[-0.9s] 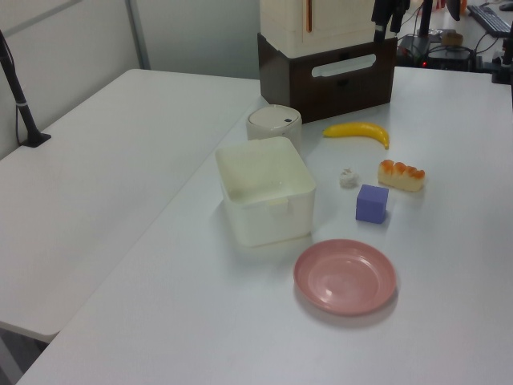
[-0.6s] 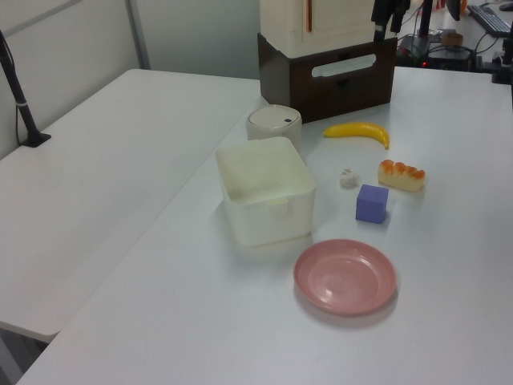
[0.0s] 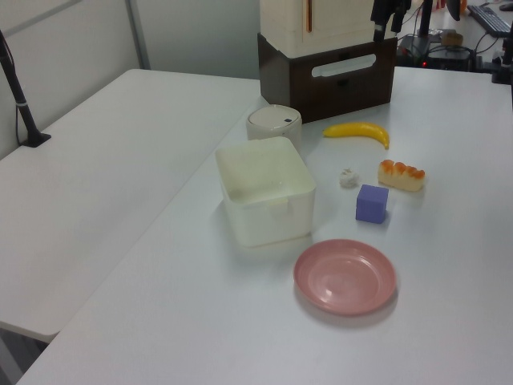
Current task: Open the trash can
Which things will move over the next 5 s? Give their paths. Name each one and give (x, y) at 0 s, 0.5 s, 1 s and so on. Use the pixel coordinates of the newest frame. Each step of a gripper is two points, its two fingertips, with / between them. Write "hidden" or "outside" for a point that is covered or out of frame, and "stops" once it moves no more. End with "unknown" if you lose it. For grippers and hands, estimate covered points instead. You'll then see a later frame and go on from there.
gripper: (395, 32)/(379, 41) (397, 32)/(378, 40) (398, 29)/(379, 38) (399, 28)/(380, 39) (398, 28)/(380, 41) (397, 28)/(382, 42) (387, 52)/(381, 58) (342, 90)/(342, 90) (309, 97)/(309, 97) (292, 113)/(292, 114) (286, 113)/(286, 113)

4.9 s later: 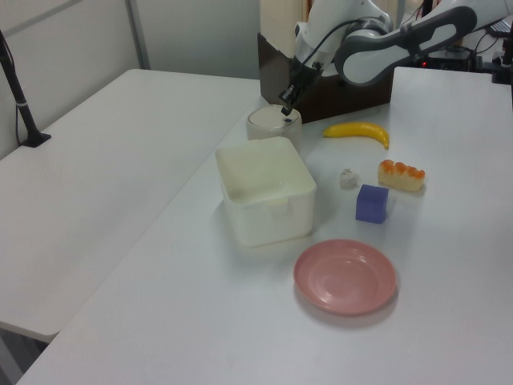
gripper: (286, 112)/(286, 112) (277, 118)/(277, 118) (275, 106)/(275, 106) (293, 62)/(293, 62) (352, 23)/(352, 23) (376, 37)/(376, 37) (383, 47)/(383, 47) (387, 36)/(382, 43) (392, 31)/(384, 41) stops

